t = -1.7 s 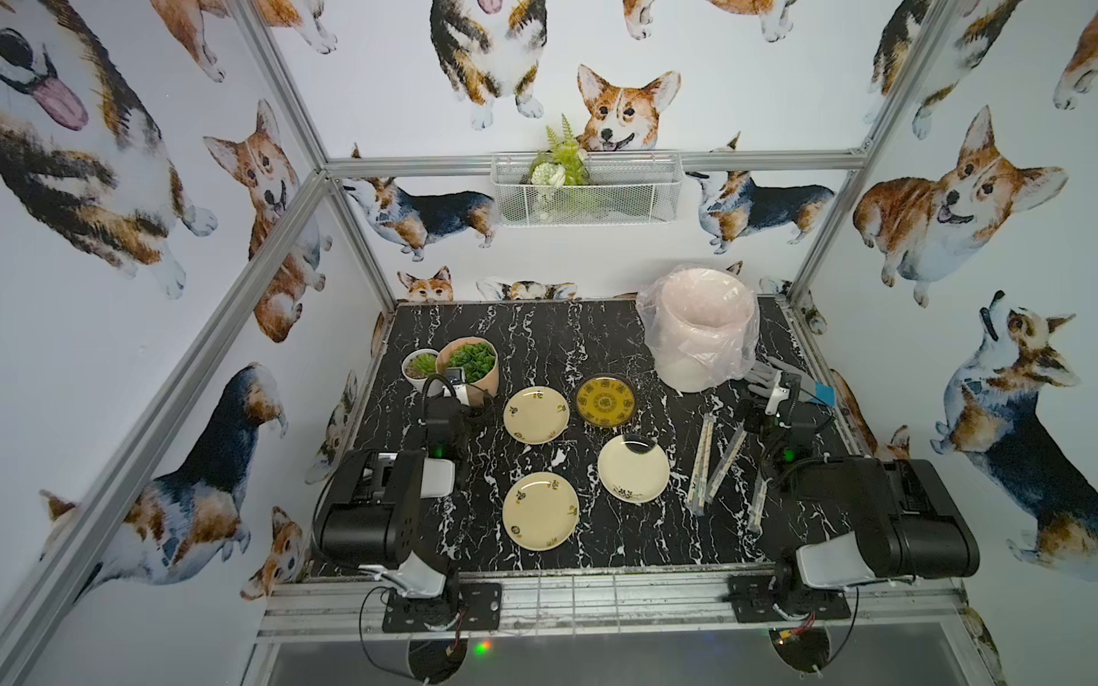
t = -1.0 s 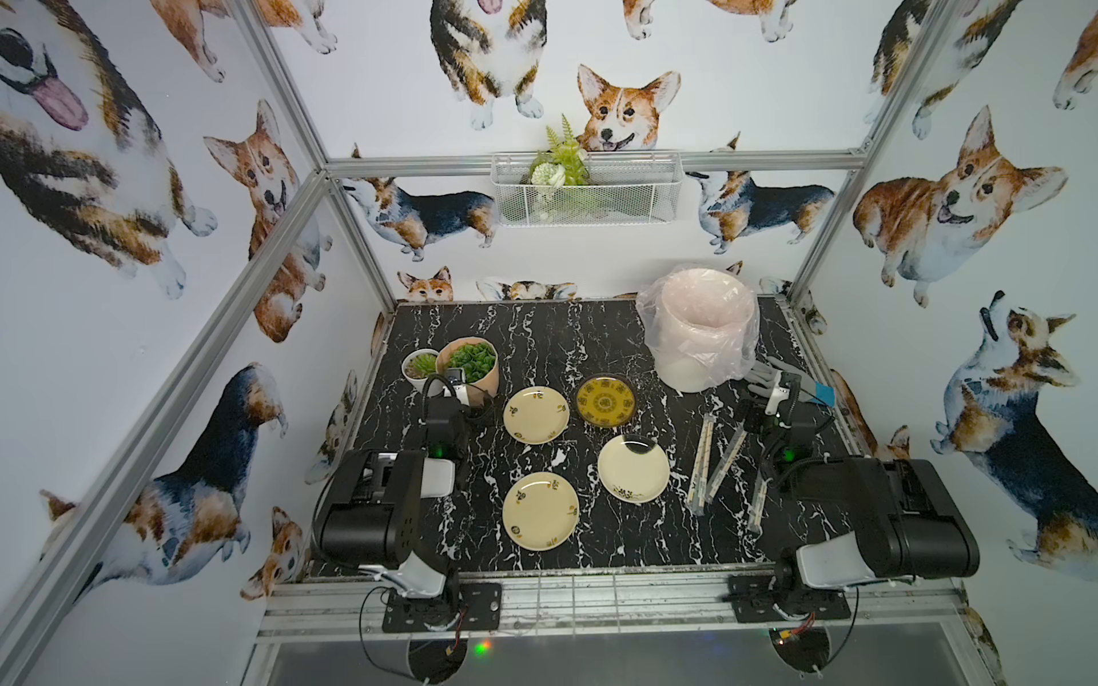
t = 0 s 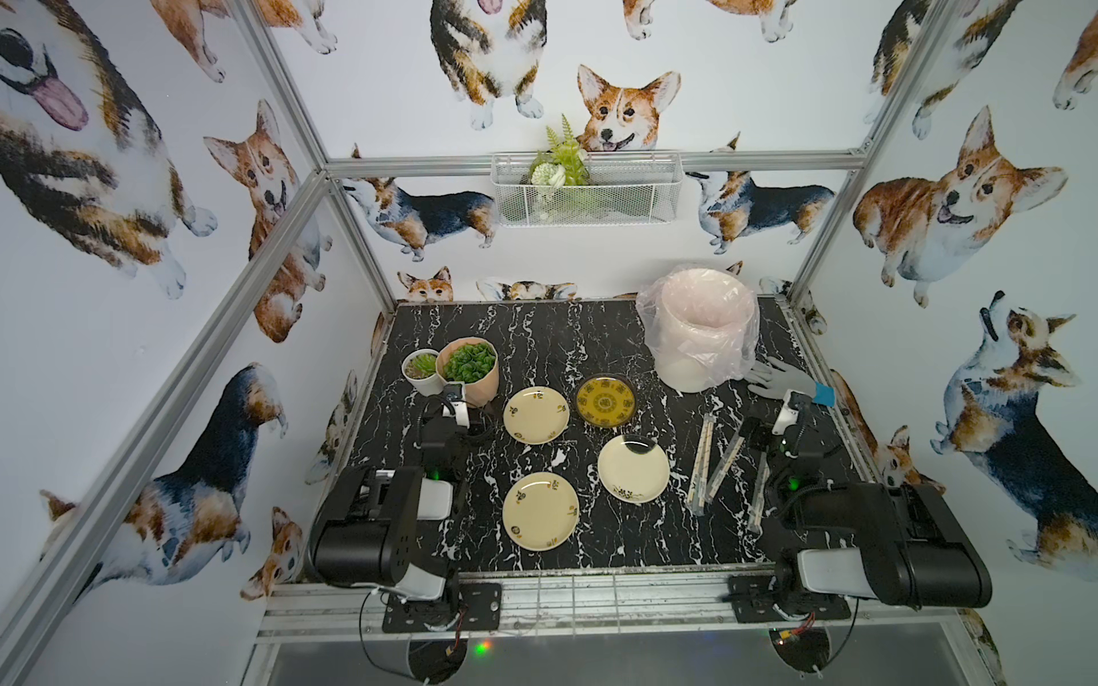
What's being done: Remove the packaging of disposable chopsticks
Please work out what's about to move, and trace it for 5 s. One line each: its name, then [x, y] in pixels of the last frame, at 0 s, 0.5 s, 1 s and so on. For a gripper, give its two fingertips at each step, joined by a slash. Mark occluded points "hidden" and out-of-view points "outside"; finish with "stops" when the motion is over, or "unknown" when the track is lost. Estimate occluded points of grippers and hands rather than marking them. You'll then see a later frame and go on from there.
left gripper: [479, 424]/[491, 427] [493, 408]/[503, 419] [520, 394]/[525, 413] [581, 391]/[573, 415] [583, 405]/[573, 429] stops
right gripper: [739, 432]/[748, 422] [751, 433]/[758, 422] [748, 438]/[755, 425] [699, 457]/[707, 442] [701, 472]/[706, 455] stops

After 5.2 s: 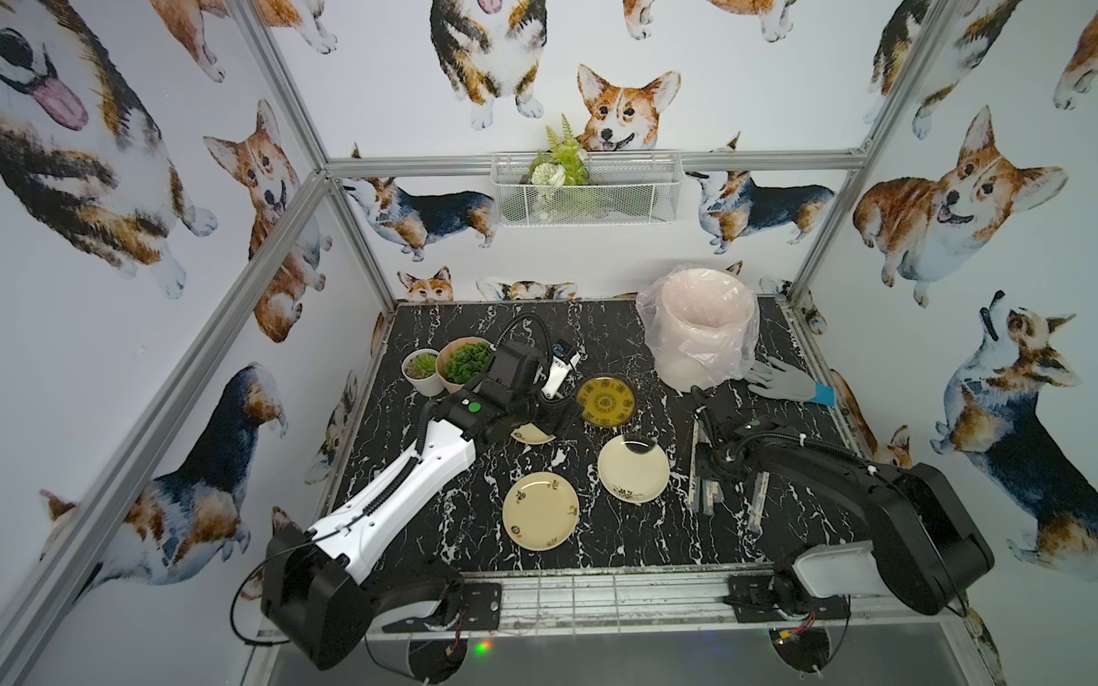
wooden chopsticks: [707, 460] [707, 460] [707, 460] [705, 460] [704, 459] [707, 451] [693, 443] [656, 419] [619, 396] [612, 396] [609, 389]
clear plastic chopstick wrapper: [707, 463] [707, 463] [707, 463] [705, 463] [704, 462] [707, 452] [692, 446] [656, 420] [619, 394] [612, 394] [607, 386]
left gripper: [583, 405]/[573, 429] [583, 405]/[573, 429] [583, 405]/[573, 429] [583, 405]/[573, 429] [584, 404]/[574, 428] [588, 397]/[577, 421] [599, 384]/[589, 407] [612, 369]/[607, 387] [624, 355]/[624, 367] [616, 348]/[616, 358] [607, 341]/[611, 348]
right gripper: [698, 470]/[709, 461] [702, 468]/[715, 465] [700, 470]/[717, 465] [697, 471]/[710, 466] [696, 468]/[704, 466] [702, 464]/[707, 460] [690, 457]/[693, 452] [656, 435]/[657, 430] [621, 413]/[621, 408] [618, 415]/[618, 410] [609, 415]/[609, 410]

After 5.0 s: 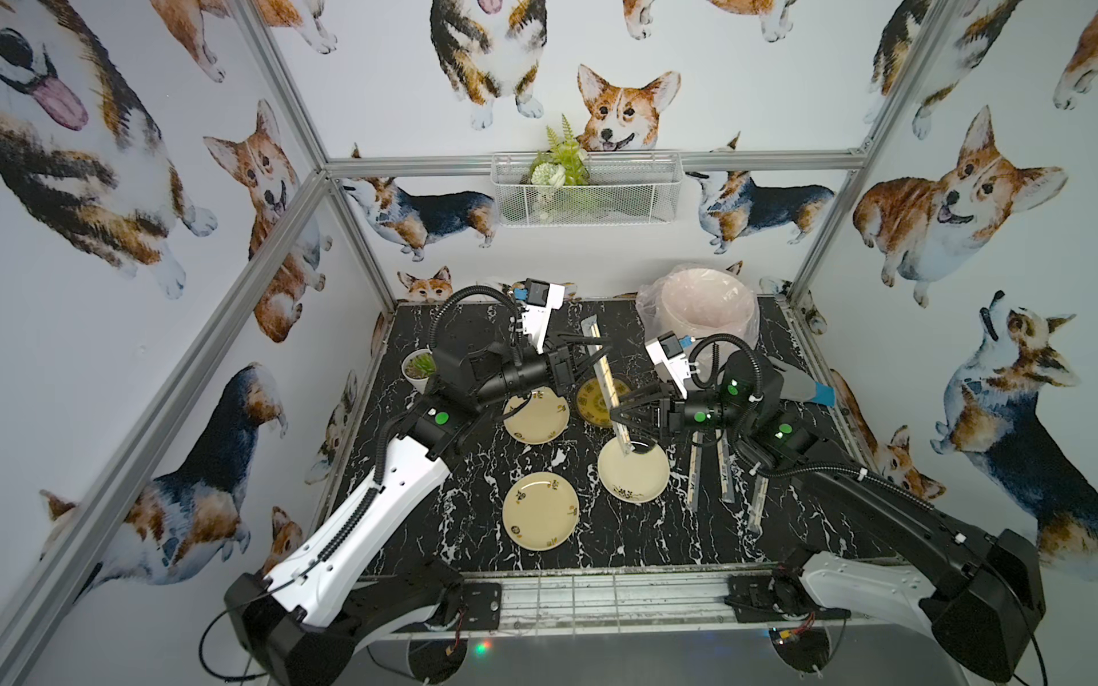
wooden chopsticks: [609, 389] [608, 385] [609, 387] [605, 396] [604, 399] [606, 400] [606, 400] [597, 393] [587, 391] [578, 360] [587, 388]
clear plastic chopstick wrapper: [607, 386] [606, 382] [607, 383] [603, 392] [602, 396] [604, 396] [604, 396] [597, 391] [585, 389] [575, 358] [585, 384]
left gripper: [607, 341]/[611, 348] [604, 336]/[607, 341] [587, 326]/[589, 331] [579, 321]/[581, 331] [580, 321]/[581, 333] [580, 324]/[580, 330] [580, 324]/[580, 328] [564, 319]/[564, 322] [554, 319]/[556, 324] [564, 338]/[566, 343] [568, 324]/[568, 329]
right gripper: [609, 415]/[609, 410] [603, 414]/[603, 408] [602, 416]/[602, 411] [599, 428]/[599, 423] [599, 430]/[599, 425] [600, 432]/[600, 427] [600, 432]/[600, 427] [595, 422]/[595, 417] [582, 417]/[582, 412] [568, 382]/[568, 377] [576, 405]/[576, 400]

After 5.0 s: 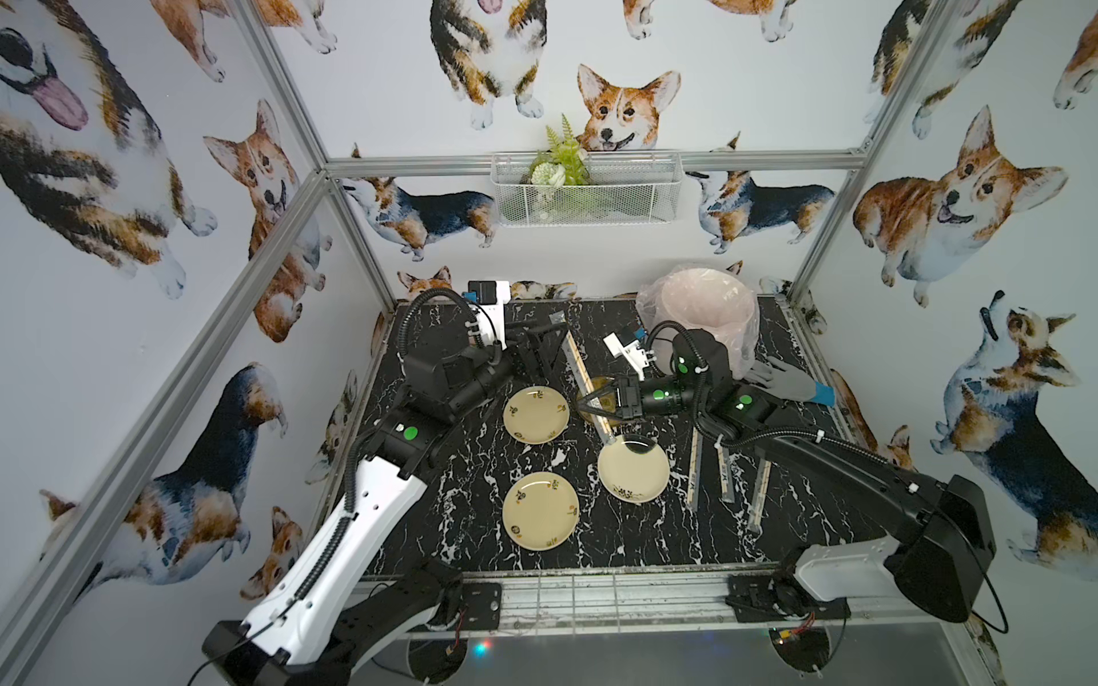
left gripper: [568, 324]/[568, 329] [559, 314]/[563, 325] [553, 308]/[559, 322] [552, 307]/[557, 321] [551, 308]/[556, 321] [551, 312]/[555, 322] [551, 317]/[554, 325] [551, 322]/[552, 328] [549, 324]/[551, 328] [546, 326]/[547, 329] [566, 329]/[568, 334]

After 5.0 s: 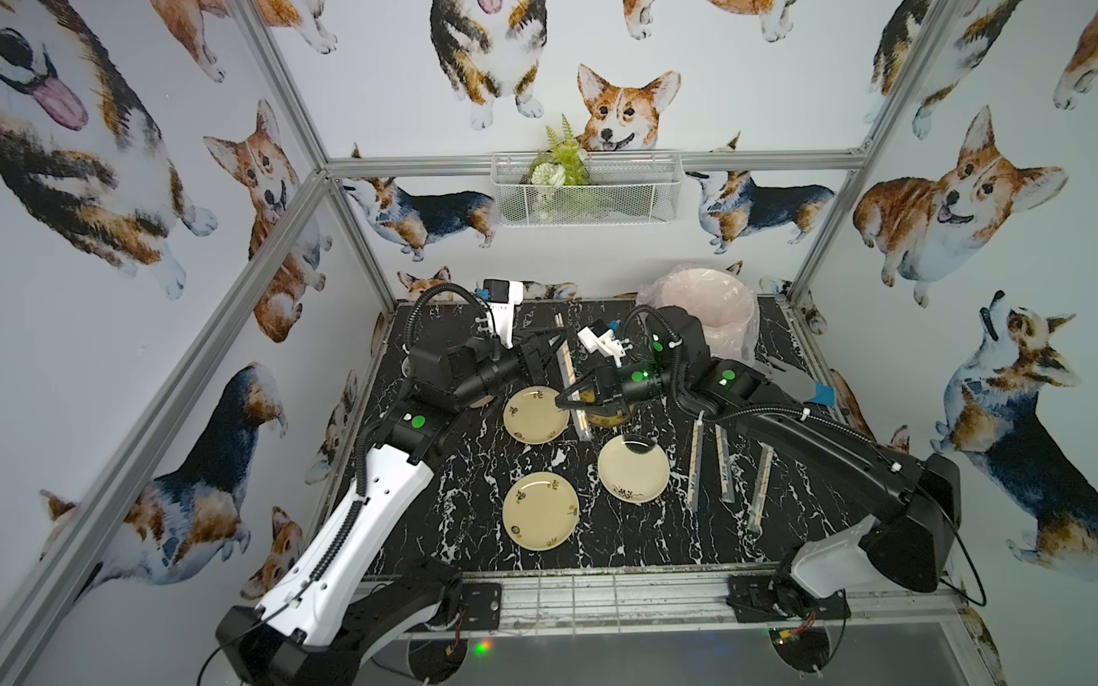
wooden chopsticks: [573, 382] [584, 382] [594, 382] [602, 384] [599, 384] [597, 387] [597, 389] [597, 390] stops
clear plastic chopstick wrapper: [571, 377] [581, 381] [590, 385] stops
left gripper: [566, 329]/[568, 334] [572, 323]/[574, 328] [578, 316]/[580, 323] [578, 306]/[581, 313] [578, 302]/[581, 309] [581, 310]/[584, 318] [582, 316]/[584, 324] [582, 320]/[584, 326] stops
right gripper: [556, 403]/[556, 398] [566, 407]/[566, 402] [577, 411]/[577, 406] [584, 416]/[584, 410] [584, 418]/[584, 413] [582, 418]/[582, 413] [582, 418]/[582, 413] [582, 419]/[582, 414] [580, 421]/[580, 416] [581, 424]/[581, 418] [588, 407]/[588, 400]

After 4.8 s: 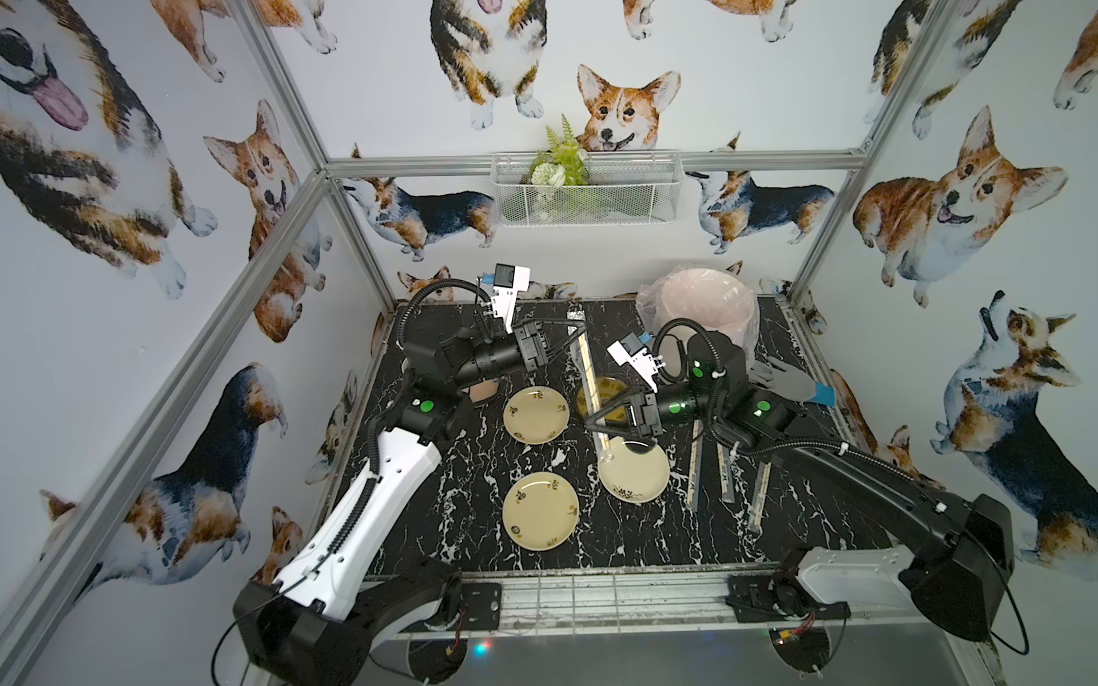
wooden chopsticks: [595, 396] [598, 401] [599, 403] [599, 403] [596, 400] [592, 393] [584, 379] [582, 370] [582, 365] [563, 357] [540, 348]
clear plastic chopstick wrapper: [592, 388] [594, 391] [595, 393] [595, 393] [594, 390] [590, 385] [583, 375] [582, 370] [580, 366] [595, 369] [614, 374]
left gripper: [585, 322]/[587, 328] [591, 326]/[592, 331] [593, 327]/[593, 332] [592, 326]/[592, 331] [590, 322]/[590, 328] [585, 317]/[585, 322] [568, 307]/[569, 312] [558, 298]/[560, 303] [556, 293]/[558, 298] [534, 289]/[536, 294] [506, 286]/[510, 292]
right gripper: [585, 427]/[585, 420] [592, 377]/[592, 370] [596, 356]/[596, 347] [597, 354]/[598, 342] [601, 364]/[602, 353] [607, 383]/[607, 372] [613, 415]/[613, 403] [603, 430]/[606, 417] [598, 422]/[598, 416] [618, 415]/[618, 410] [645, 408]/[645, 403]

